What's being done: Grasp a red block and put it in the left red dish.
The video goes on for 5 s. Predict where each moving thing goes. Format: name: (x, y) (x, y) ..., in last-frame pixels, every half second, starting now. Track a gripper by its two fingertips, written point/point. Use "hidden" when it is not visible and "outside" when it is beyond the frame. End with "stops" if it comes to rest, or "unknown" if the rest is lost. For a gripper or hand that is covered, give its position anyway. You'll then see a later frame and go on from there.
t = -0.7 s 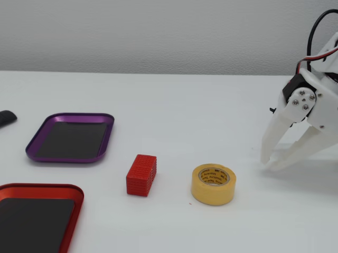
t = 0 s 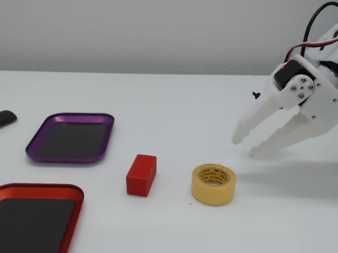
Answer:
red block: (142, 175) (142, 175) (142, 175) (142, 175) (142, 175) (142, 175) (146, 175) (154, 176) (126, 164) (51, 141) (19, 200)
white robot gripper: (234, 143)/(251, 155) (178, 130)/(217, 145) (143, 153)/(194, 166) (125, 179)/(176, 188) (119, 171)/(166, 182) (116, 163)/(162, 176) (125, 167)/(162, 177) (140, 174)/(168, 179) (106, 160)/(143, 167) (26, 129)/(73, 144) (4, 188)/(39, 201)

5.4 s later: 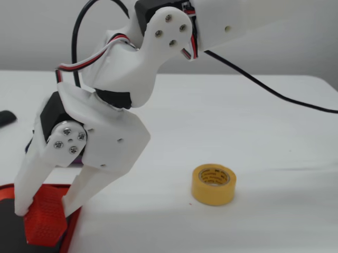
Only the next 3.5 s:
red block: (45, 216) (13, 239) stops
white robot gripper: (21, 213)/(64, 214) (26, 206)/(68, 210) (119, 137)/(160, 140) (199, 95)/(236, 101) (236, 113)/(267, 126) (237, 149)/(267, 167) (244, 161)/(270, 177) (263, 172)/(273, 178)

